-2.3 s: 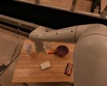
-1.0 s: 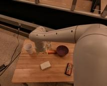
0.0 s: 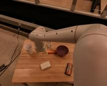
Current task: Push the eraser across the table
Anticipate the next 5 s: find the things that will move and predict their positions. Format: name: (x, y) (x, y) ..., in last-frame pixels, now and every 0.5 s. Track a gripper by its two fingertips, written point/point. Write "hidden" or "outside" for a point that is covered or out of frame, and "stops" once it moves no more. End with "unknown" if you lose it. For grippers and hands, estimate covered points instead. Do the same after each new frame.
robot's right gripper: (37, 57)/(48, 55) (37, 57)/(48, 55) (40, 56)/(50, 55) (44, 56)/(55, 55) (51, 57)/(61, 57) (59, 60)/(69, 62) (64, 64)/(75, 66) (69, 66)/(79, 70) (72, 68)/(82, 73) (74, 70)/(84, 75) (74, 70)/(84, 75)

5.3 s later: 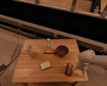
black eraser with orange label: (69, 69) (69, 69) (69, 69) (68, 69) (67, 69) (63, 68) (63, 68) (62, 67) (61, 66) stops
robot's right gripper: (74, 70)/(84, 75) (74, 70)/(84, 75) (72, 70)/(82, 74) (70, 69)/(80, 72) (69, 70)/(79, 73) (67, 70)/(77, 73) (65, 71)/(74, 73) (63, 70)/(73, 72) (63, 68)/(72, 69) (63, 65)/(72, 67) (62, 63)/(71, 64)

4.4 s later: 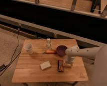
black eraser with orange label: (61, 66) (61, 66) (60, 66) (59, 67) (58, 68) (56, 69) (54, 70) (51, 71) (48, 72) (48, 73) (47, 72)
robot's right gripper: (63, 66)/(72, 67) (62, 63)/(71, 65) (61, 63)/(70, 64) (60, 64)/(69, 64) (59, 66)/(68, 66) (58, 68)/(67, 68) (56, 70)/(65, 69) (54, 72)/(64, 71) (51, 75)/(61, 73) (47, 77)/(56, 74) (44, 78)/(53, 75)

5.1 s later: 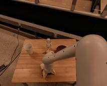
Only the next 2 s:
black eraser with orange label: (47, 72) (42, 71) (38, 70) (37, 70) (37, 70)
white rectangular sponge: (45, 65) (44, 65) (42, 65) hidden hidden
robot's right gripper: (43, 78)/(53, 75) (45, 75)/(54, 71) (46, 74)/(55, 70) (45, 76)/(54, 72) (42, 79)/(51, 74)

